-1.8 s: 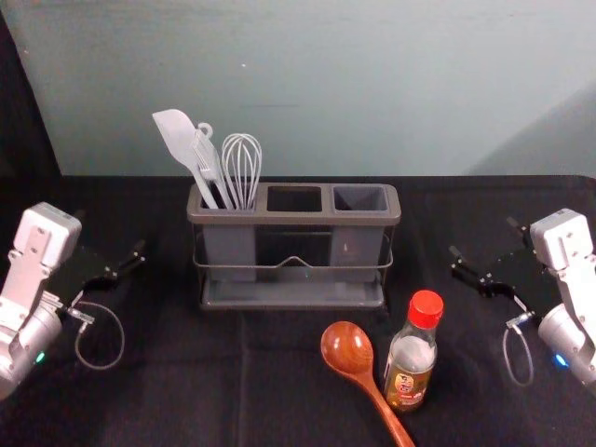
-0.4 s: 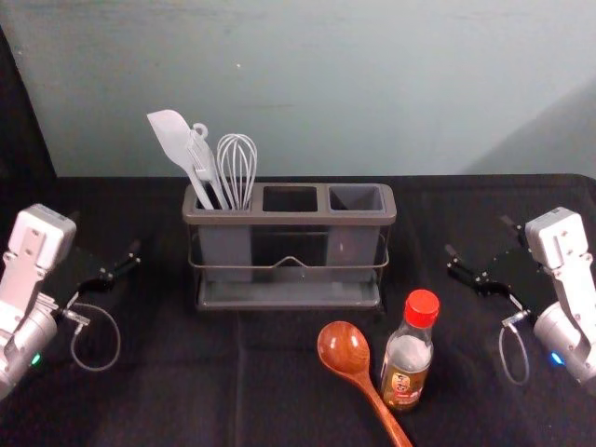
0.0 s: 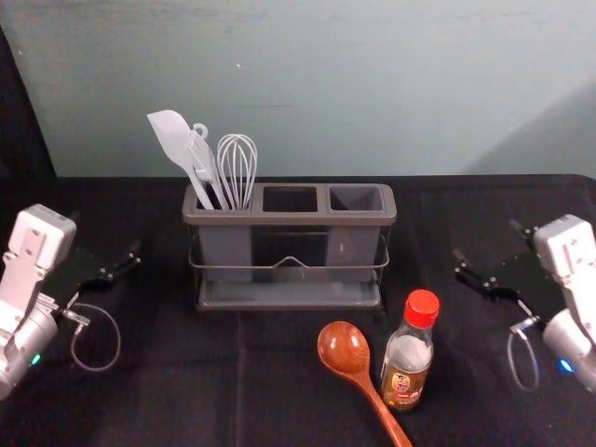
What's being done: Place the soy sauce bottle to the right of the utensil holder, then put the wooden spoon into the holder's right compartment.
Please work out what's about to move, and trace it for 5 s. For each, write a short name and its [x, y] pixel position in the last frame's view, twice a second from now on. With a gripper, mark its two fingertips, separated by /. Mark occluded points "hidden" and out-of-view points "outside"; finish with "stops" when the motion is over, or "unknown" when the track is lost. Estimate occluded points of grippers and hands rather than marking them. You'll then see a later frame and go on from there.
robot's right gripper: [462, 255]/[515, 225] [489, 279]/[545, 245] [481, 296]/[531, 254] [474, 274]/[522, 233] [414, 307]/[457, 262] [384, 325]/[427, 280] [384, 325]/[427, 279] [389, 320]/[433, 275] [387, 321]/[430, 275] [386, 320]/[428, 276] [397, 306]/[421, 282]

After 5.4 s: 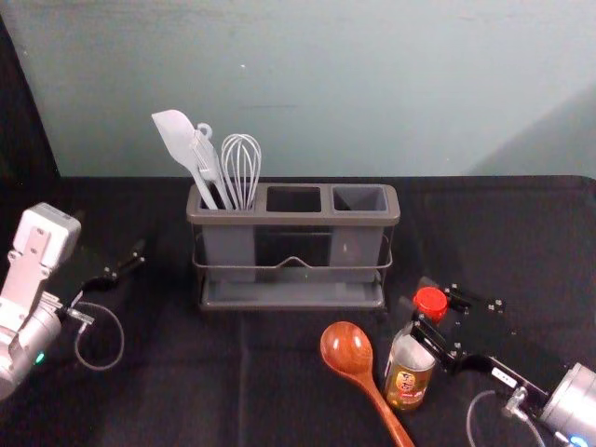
soy sauce bottle with red cap: [414, 351] [421, 345] [488, 311] [499, 306] [499, 300] [489, 287] [455, 261] [430, 246] [421, 242] stops
robot's right gripper: [401, 303]/[417, 286] [409, 295]/[426, 279] [484, 258]/[503, 245] [493, 256]/[513, 243] [493, 256]/[512, 243] [488, 234]/[508, 223] [449, 212]/[467, 201] [423, 197]/[440, 187] [422, 194]/[440, 185] [420, 187]/[454, 170] [424, 182]/[476, 158]

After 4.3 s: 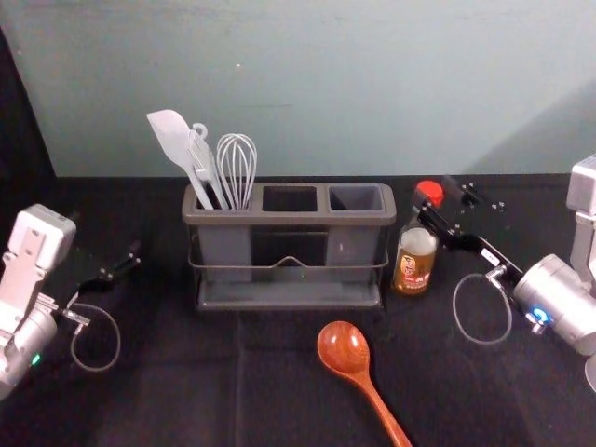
robot's right gripper: [419, 193]/[446, 180] [427, 176]/[477, 152] [385, 230]/[435, 202] [336, 324]/[385, 294] [331, 335]/[379, 304] [331, 336]/[379, 305] [325, 357]/[377, 321] [330, 370]/[380, 330] [326, 362]/[378, 330] [318, 362]/[370, 334] [315, 359]/[367, 332]

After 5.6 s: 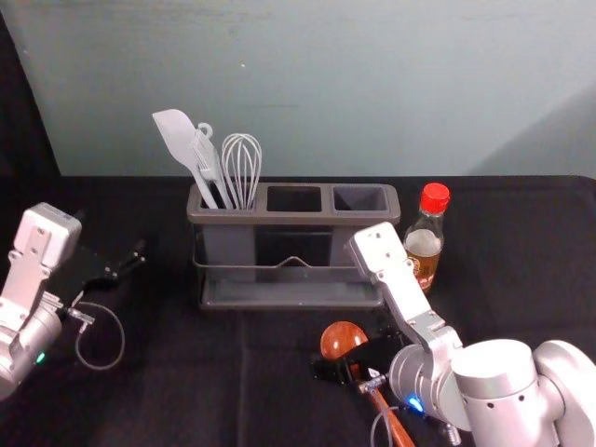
wooden spoon: [365, 381] [365, 381] [369, 374] [413, 342] [451, 325] [451, 323] [451, 323] [408, 210] [353, 116] [339, 97] [347, 181]
robot's right gripper: [314, 361]/[366, 333] [312, 360]/[363, 334] [318, 347]/[362, 323] [353, 293]/[403, 265] [398, 272]/[454, 239] [399, 270]/[455, 237] [399, 269]/[455, 237] [360, 159]/[413, 129] [308, 61]/[357, 35] [300, 46]/[350, 23] [303, 110]/[353, 87]

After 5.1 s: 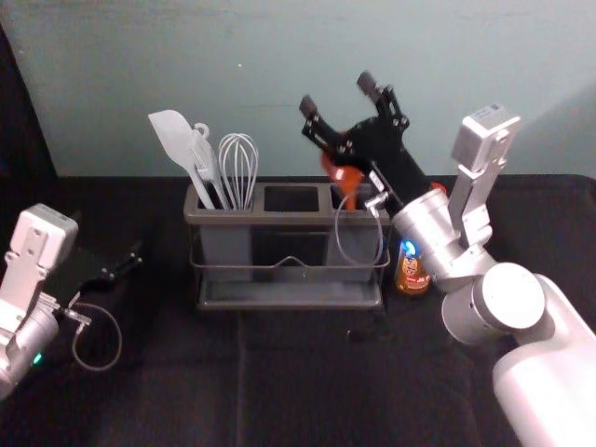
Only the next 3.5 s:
wooden spoon: [349, 198] [372, 198] stops
robot's right gripper: [307, 96]/[364, 72] [357, 35]/[424, 13] [476, 29]/[545, 15] [505, 133]/[569, 122] [486, 210]/[543, 194] [477, 211]/[532, 191] stops

